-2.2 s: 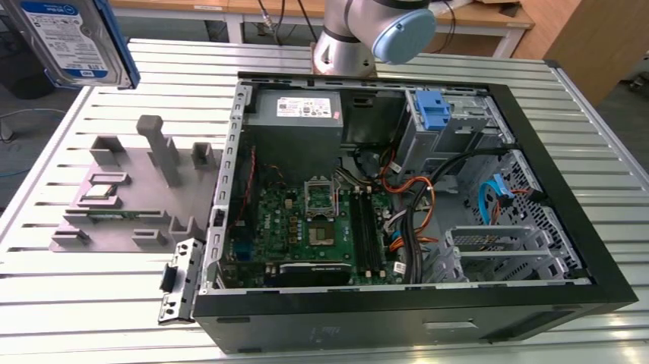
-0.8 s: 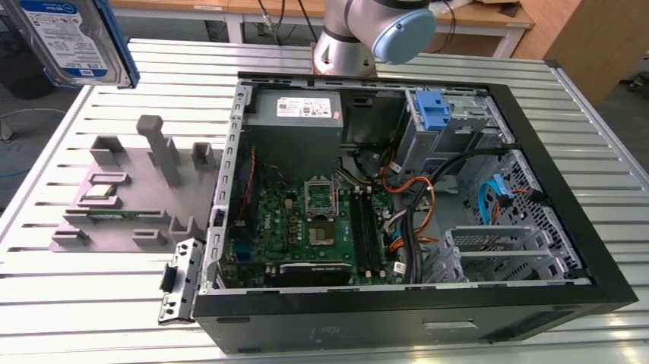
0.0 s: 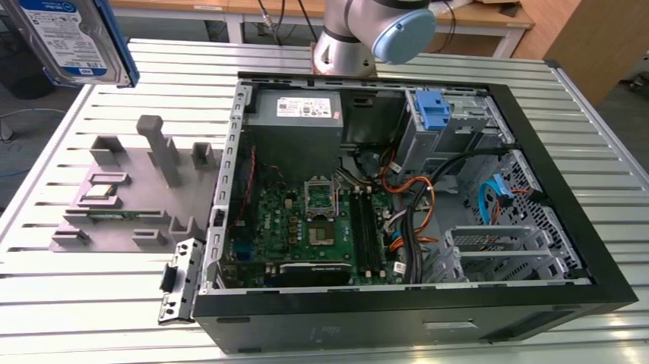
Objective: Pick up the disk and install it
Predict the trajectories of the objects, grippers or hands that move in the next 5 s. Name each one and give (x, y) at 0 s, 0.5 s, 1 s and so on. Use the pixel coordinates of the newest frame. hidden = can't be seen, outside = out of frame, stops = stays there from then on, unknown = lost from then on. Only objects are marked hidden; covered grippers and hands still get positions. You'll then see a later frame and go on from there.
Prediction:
hard disk in blue caddy: (70, 37) (69, 36) (69, 34) (66, 28) (65, 26) (66, 24) (68, 24) (72, 24) (76, 24) stops

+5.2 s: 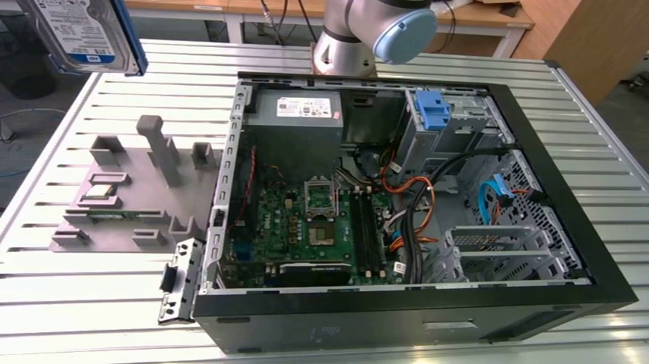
hard disk in blue caddy: (80, 24) (84, 25) (87, 25) (89, 25) (94, 25) (98, 25) (103, 25) (110, 26) (118, 26) (126, 26) (135, 27)

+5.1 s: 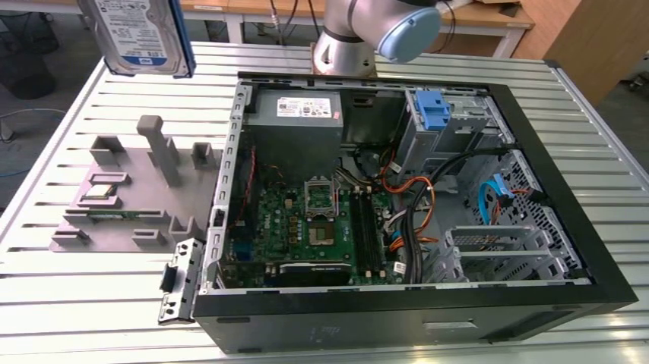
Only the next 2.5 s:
hard disk in blue caddy: (137, 27) (143, 27) (148, 27) (152, 26) (156, 25) (160, 24)

